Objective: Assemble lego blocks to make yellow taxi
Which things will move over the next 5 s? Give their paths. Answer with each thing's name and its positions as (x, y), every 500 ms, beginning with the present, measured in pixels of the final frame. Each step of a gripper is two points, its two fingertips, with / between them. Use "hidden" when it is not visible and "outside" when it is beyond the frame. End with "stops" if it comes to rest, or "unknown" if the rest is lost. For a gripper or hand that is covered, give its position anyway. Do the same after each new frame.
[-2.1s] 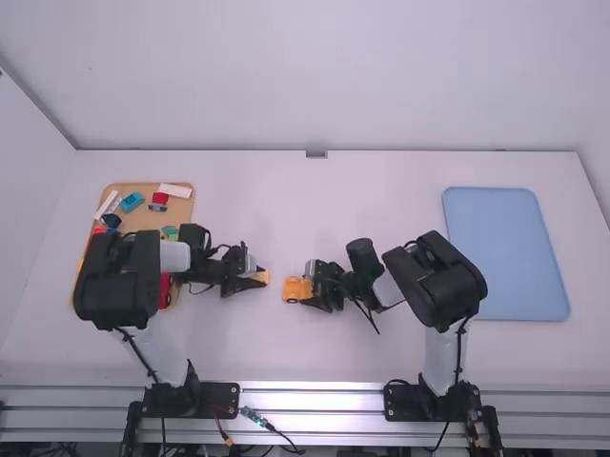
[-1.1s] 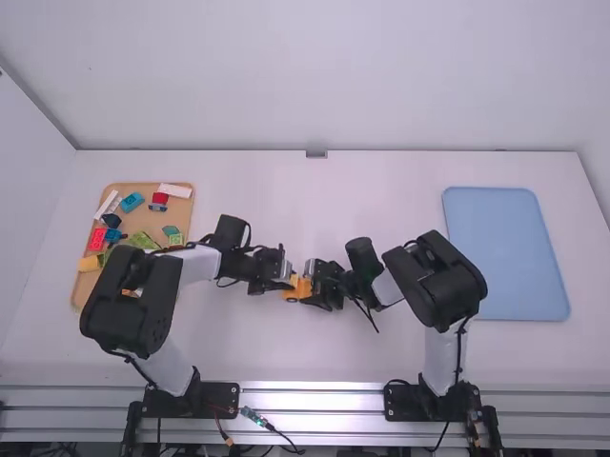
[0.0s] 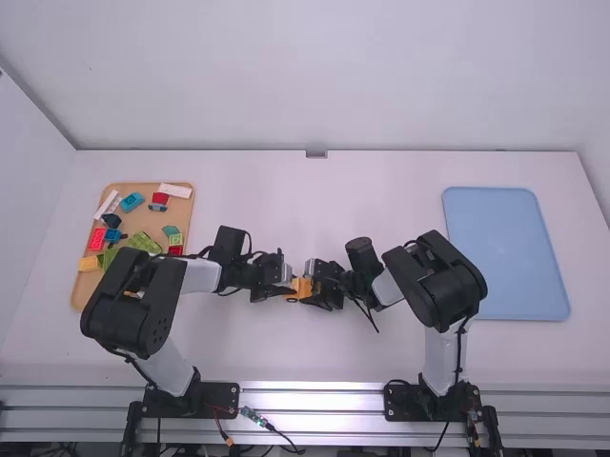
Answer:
robot's left gripper: (296, 280)/(296, 290) (296, 279)/(296, 289) (298, 281)/(298, 291) (298, 276)/(297, 294) (300, 266)/(299, 299) (297, 278)/(297, 278) (298, 285)/(298, 285) (299, 285)/(299, 285) (299, 285)/(299, 285) (298, 257)/(299, 258) (260, 210)/(282, 242)

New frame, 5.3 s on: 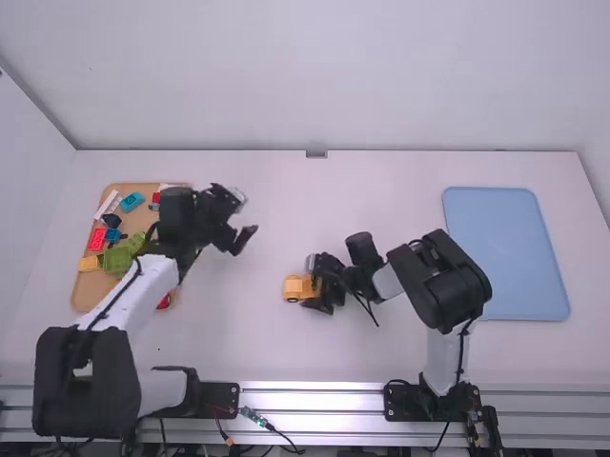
robot's left gripper: (227, 202)/(255, 226) (152, 188)/(190, 186) (133, 201)/(171, 189) (109, 222)/(138, 193) (87, 258)/(101, 224) (84, 271)/(88, 245) (90, 271)/(92, 250) (93, 273)/(95, 253) (96, 273)/(98, 256) (97, 271)/(98, 259) (99, 268)/(100, 259)
robot's right gripper: (303, 303)/(308, 269) (323, 282)/(338, 250) (345, 253)/(376, 231) (345, 235)/(380, 212) stops

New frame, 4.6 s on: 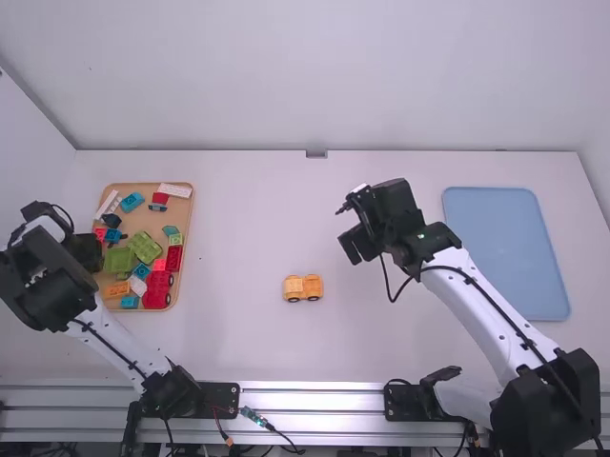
yellow curved brick: hidden hidden hidden (174, 189) (275, 228) (284, 237) (285, 235) (284, 233) (284, 232) (285, 235) (319, 216)
robot's left gripper: (97, 270)/(98, 259) (100, 268)/(101, 259) (85, 243)/(87, 233) (185, 195)/(192, 190) (275, 231)/(278, 238) (288, 241)/(290, 251) (289, 238)/(291, 247) (288, 235)/(291, 245) (288, 236)/(291, 245) (283, 223)/(294, 254) (264, 229)/(287, 242)
robot's right gripper: (342, 240)/(376, 217) (342, 238)/(375, 215) (338, 233)/(372, 210) (318, 226)/(346, 201) (311, 248)/(316, 217) (311, 257)/(301, 220) (290, 250)/(283, 220) (286, 240)/(282, 225) (286, 238)/(283, 230) (286, 238)/(284, 230) (318, 217)/(322, 214)

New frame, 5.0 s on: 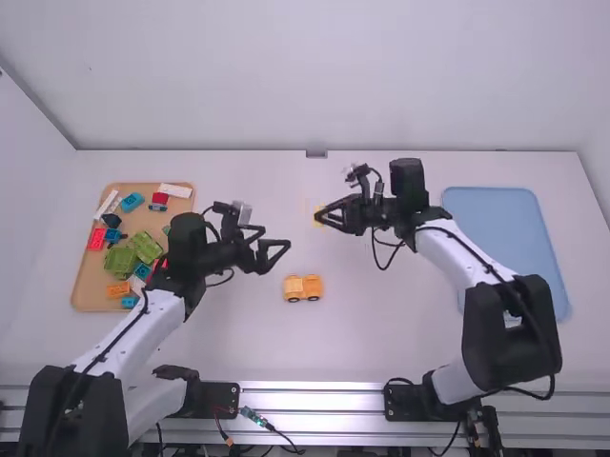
yellow curved brick: (319, 216) (340, 247) (361, 278) (368, 290) (365, 289) (359, 285) (354, 281) stops
robot's left gripper: (264, 229)/(287, 242) (241, 208)/(273, 215) (224, 198)/(262, 206) (224, 198)/(262, 206) (223, 198)/(261, 206) (218, 197)/(257, 204) stops
robot's right gripper: (318, 217)/(322, 214) (356, 250)/(365, 247) (359, 275)/(369, 274) (361, 281)/(371, 282) (356, 279)/(365, 281) (358, 280)/(364, 287) (354, 276)/(356, 285) (350, 276)/(351, 286) (346, 263)/(354, 298) (343, 239)/(366, 270) (368, 226)/(402, 230)

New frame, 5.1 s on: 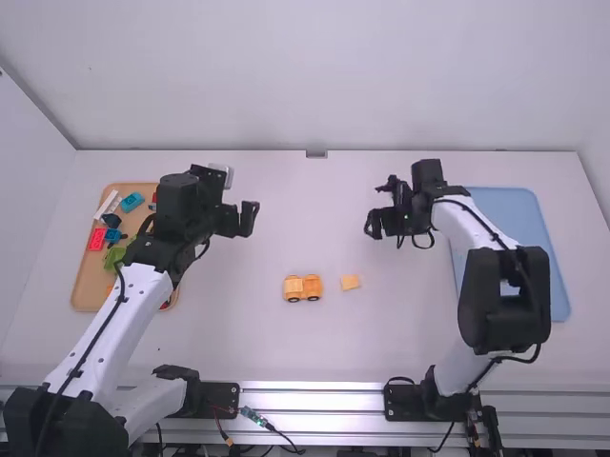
robot's left gripper: (217, 196)/(256, 205) (253, 209)/(277, 242) (276, 237)/(286, 279) (286, 253)/(289, 296) (291, 256)/(295, 295) (293, 263)/(295, 301) (298, 268)/(300, 306) (298, 268)/(300, 306) (297, 271)/(299, 309) (298, 267)/(300, 305) (305, 270)/(305, 307)
robot's right gripper: (364, 230)/(395, 225) (343, 250)/(356, 214) (347, 279)/(349, 239) (347, 301)/(341, 263) (348, 296)/(346, 259) (351, 301)/(347, 266) (348, 297)/(343, 270) (347, 289)/(345, 275) (347, 287)/(345, 278) stops

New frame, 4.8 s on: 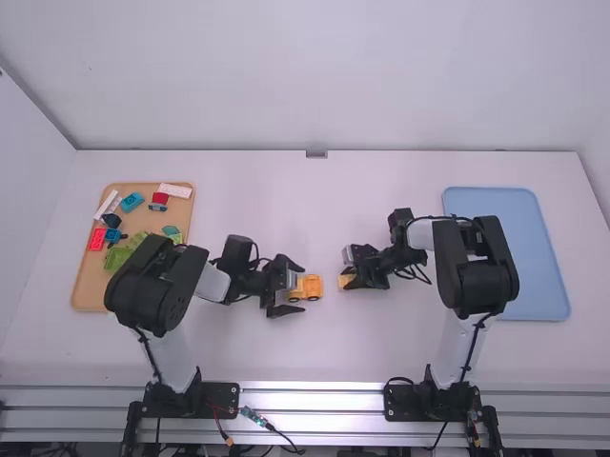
yellow curved brick: (347, 281) (340, 281) (333, 282) (327, 281) (322, 278) (312, 280) stops
robot's left gripper: (305, 272)/(305, 309) (306, 269)/(306, 306) (308, 269)/(308, 305) (308, 273)/(309, 300) (306, 274)/(307, 295) stops
robot's right gripper: (344, 286)/(342, 276) (343, 287)/(341, 278) (330, 285)/(328, 276) (324, 285)/(322, 276) (320, 282)/(319, 273) (310, 279)/(308, 270) (308, 283)/(307, 274) (306, 281)/(306, 272) (306, 281)/(306, 272) (307, 285)/(306, 269) (312, 270)/(312, 270)

